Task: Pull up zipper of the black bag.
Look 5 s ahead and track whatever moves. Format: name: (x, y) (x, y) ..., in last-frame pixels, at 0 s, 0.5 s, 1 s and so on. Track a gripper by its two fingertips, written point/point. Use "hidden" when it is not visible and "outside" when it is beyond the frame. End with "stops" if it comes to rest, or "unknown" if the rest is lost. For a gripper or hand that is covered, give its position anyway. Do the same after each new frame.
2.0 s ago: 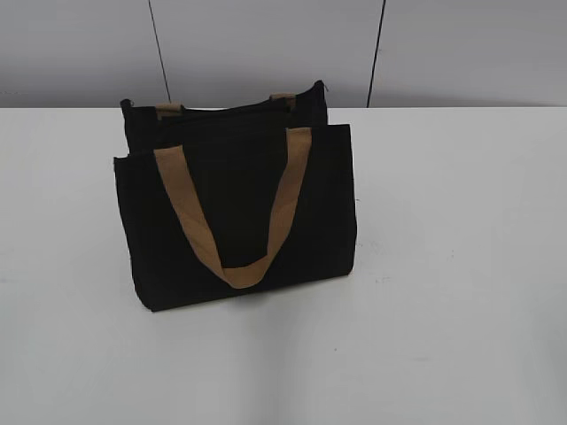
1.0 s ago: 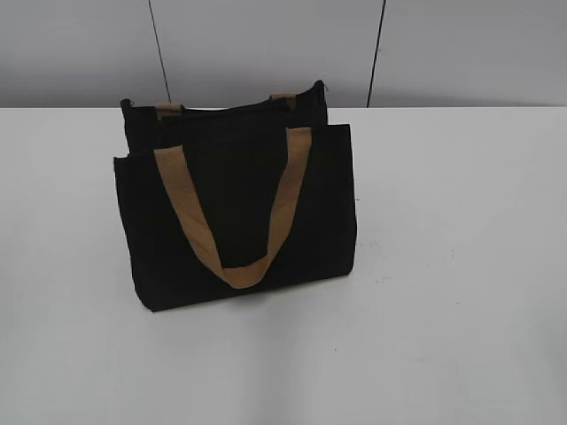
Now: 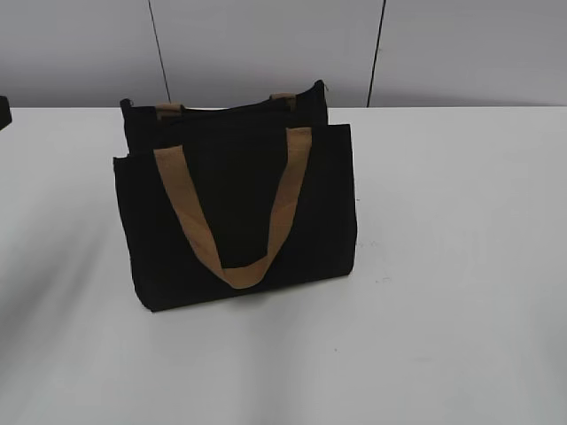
metal zipper pull with ring: hidden hidden hidden hidden hidden hidden hidden (95, 105) (127, 132) (128, 129) (129, 127)
robot's left gripper: outside/(9, 110) outside (56, 193)/(84, 201) (88, 205)/(114, 215) (120, 213)/(144, 224) (137, 215)/(153, 220) (145, 211)/(146, 211) (98, 129)/(99, 129) (76, 109)/(76, 109) (83, 93)/(83, 93) (79, 88)/(80, 88)
robot's right gripper: outside outside outside outside outside outside outside outside outside outside (419, 190)/(435, 161)

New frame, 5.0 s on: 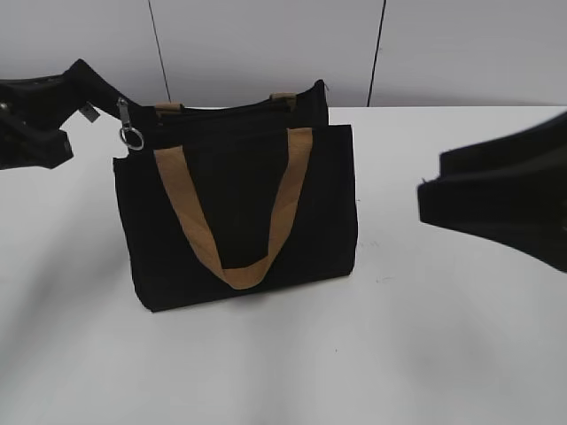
metal zipper pull with ring: (129, 127) (129, 127) (129, 127) (129, 127) (128, 127) (127, 127) (128, 128) (129, 130) (129, 132) (162, 129) (222, 118)
robot's left gripper: (79, 88)/(79, 88) (80, 88)/(81, 88) (80, 88)/(81, 88) (80, 88)/(80, 88) (80, 88)/(80, 88) (80, 88)/(80, 88) (80, 88)/(80, 88) (78, 119)/(78, 119) (56, 151)/(56, 151) (55, 155)/(56, 155) (55, 156)/(55, 156)
robot's right gripper: (435, 200)/(451, 170) (246, 132)/(264, 108) (128, 149)/(147, 125) (125, 146)/(143, 129) (127, 139)/(139, 129) (127, 132)/(138, 124) (137, 135)/(137, 135) (141, 127)/(141, 127) (149, 128)/(149, 128) (189, 116)/(189, 116) (245, 113)/(245, 113)

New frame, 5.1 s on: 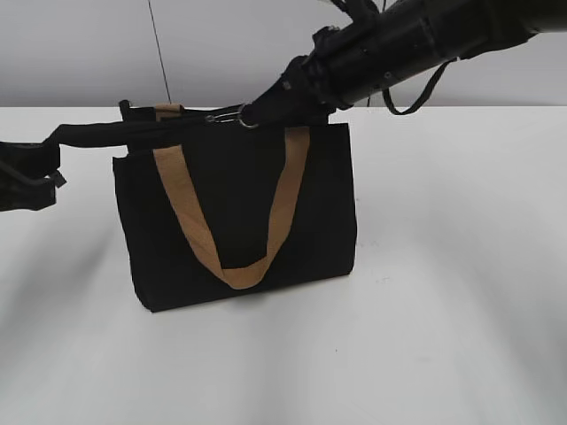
metal zipper pull with ring: (233, 116) (295, 112) (300, 111) (294, 116) stops
robot's left gripper: (55, 156)/(55, 156) (55, 157)/(55, 157) (51, 167)/(52, 168) (38, 206)/(67, 205) outside/(22, 196) outside outside outside outside outside outside
robot's right gripper: (258, 111)/(258, 111) (326, 109)/(326, 109) (327, 99)/(330, 99) (355, 110)/(373, 103) (410, 146)/(432, 137) (535, 210)/(565, 193) outside outside stops

